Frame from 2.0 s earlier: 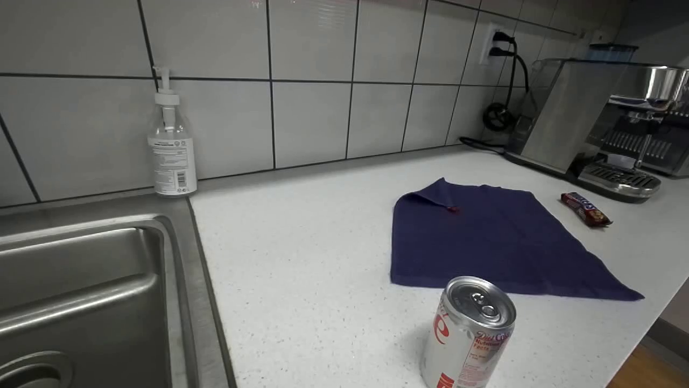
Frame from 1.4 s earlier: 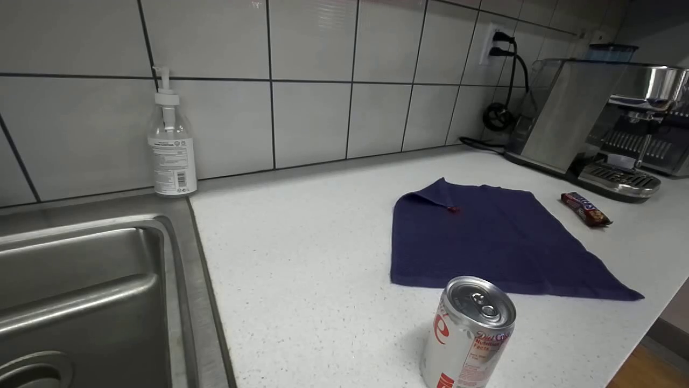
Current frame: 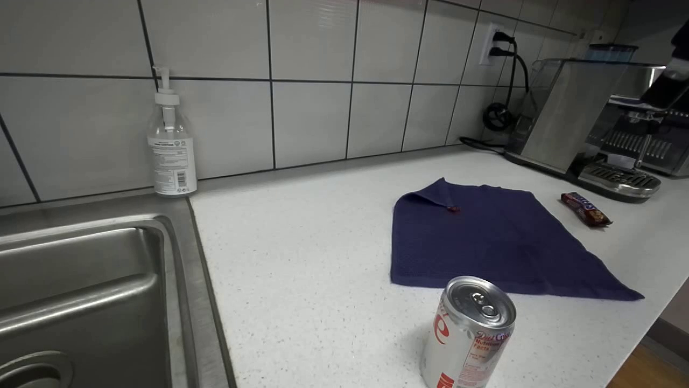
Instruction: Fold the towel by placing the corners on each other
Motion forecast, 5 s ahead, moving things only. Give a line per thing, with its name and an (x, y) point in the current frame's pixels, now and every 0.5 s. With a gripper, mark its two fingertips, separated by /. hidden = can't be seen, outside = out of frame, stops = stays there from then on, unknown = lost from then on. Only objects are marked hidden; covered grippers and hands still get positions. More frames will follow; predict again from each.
gripper: (678, 110)/(655, 106) (615, 143)/(581, 141) (575, 163)/(535, 161) (572, 162)/(532, 160) (562, 161)/(519, 155) (541, 174)/(494, 162) (513, 173)/(469, 161) (488, 173)/(447, 160) (473, 180)/(434, 168) (463, 188)/(426, 177) (455, 190)/(419, 180)

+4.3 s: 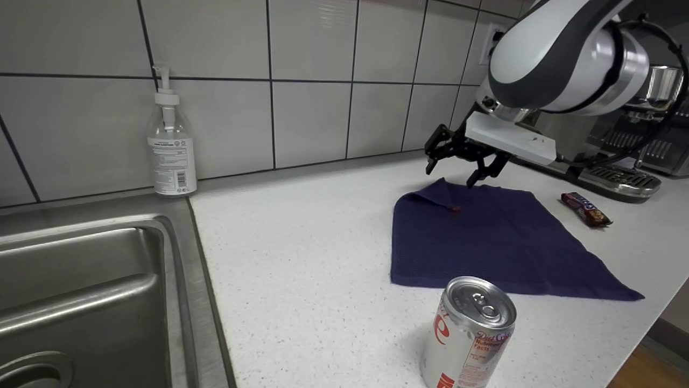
gripper: (466, 185)/(429, 174) (457, 190)/(421, 180) (451, 190)/(415, 180) (445, 189)/(409, 179) (441, 188)/(406, 178) (438, 187)/(403, 176) (436, 189)/(401, 179) (429, 189)/(406, 183) (418, 187)/(417, 186) (421, 186)/(420, 186) (423, 182)/(422, 182)

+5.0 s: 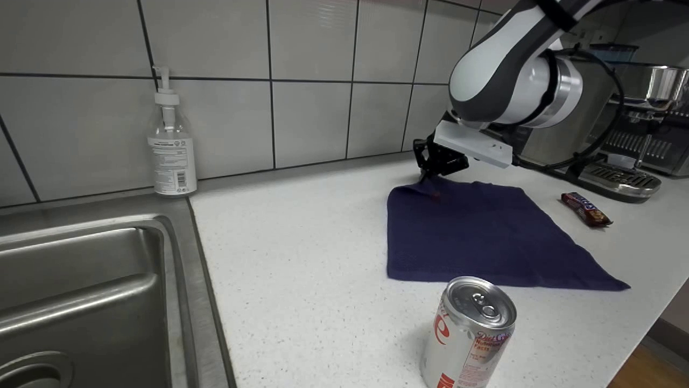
gripper: (423, 182)/(422, 182) (426, 176)/(425, 176) (429, 173)/(428, 173) (435, 173)/(434, 173) (448, 177)/(447, 176) (460, 180)/(459, 179) (467, 181)/(466, 181) (482, 190)/(481, 189) (494, 192)/(493, 191) (501, 190)/(500, 189) (507, 191)/(506, 190)

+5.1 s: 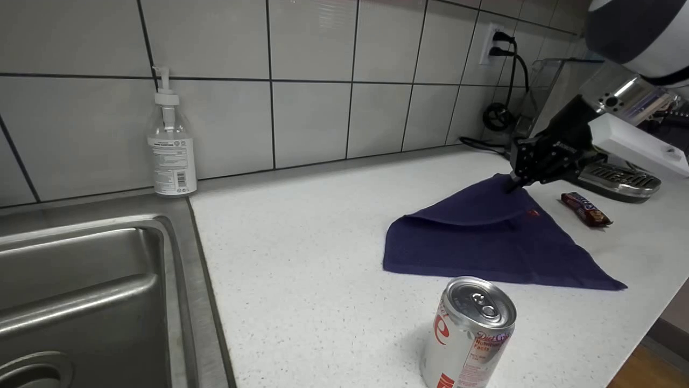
dark blue towel: (496, 238) (500, 239) (508, 239) (515, 238) (522, 237) (525, 237) (524, 239) (515, 246) stops
gripper: (508, 191)/(507, 190) (525, 191)/(524, 190) (547, 200)/(545, 200) (569, 208)/(568, 208) (588, 212)/(587, 212) (588, 213)/(587, 213) (588, 217)/(584, 217) (597, 218)/(575, 214) (602, 215)/(569, 210) (597, 214)/(560, 208) (581, 215)/(543, 209)

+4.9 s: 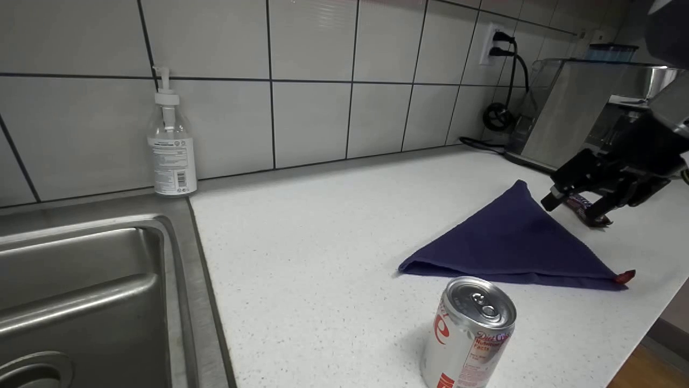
gripper: (587, 215)/(548, 209) (572, 208)/(535, 204) (564, 190)/(529, 186) (547, 181)/(513, 176) (533, 180)/(501, 174) (522, 181)/(491, 175) (520, 179)/(489, 174) (521, 179)/(491, 173) (523, 180)/(493, 175) (522, 183)/(491, 177) (522, 186)/(492, 180)

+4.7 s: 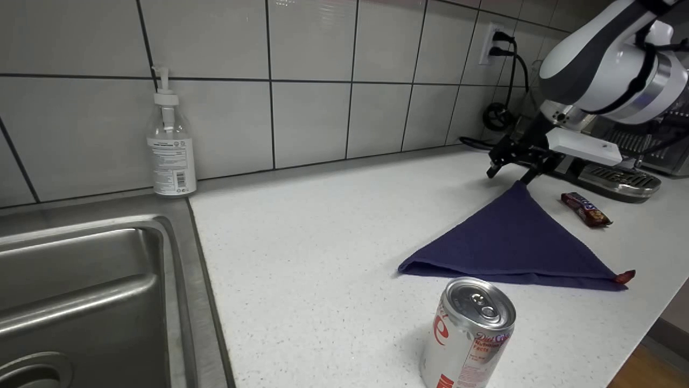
gripper: (521, 184)/(491, 178) (522, 188)/(494, 183) (511, 189)/(501, 188) (506, 187)/(505, 187) (504, 181)/(503, 181) (509, 183)/(508, 183) (512, 186)/(511, 186) (512, 192)/(511, 192) (509, 200)/(508, 200) (501, 201)/(501, 201) (496, 210)/(495, 210)

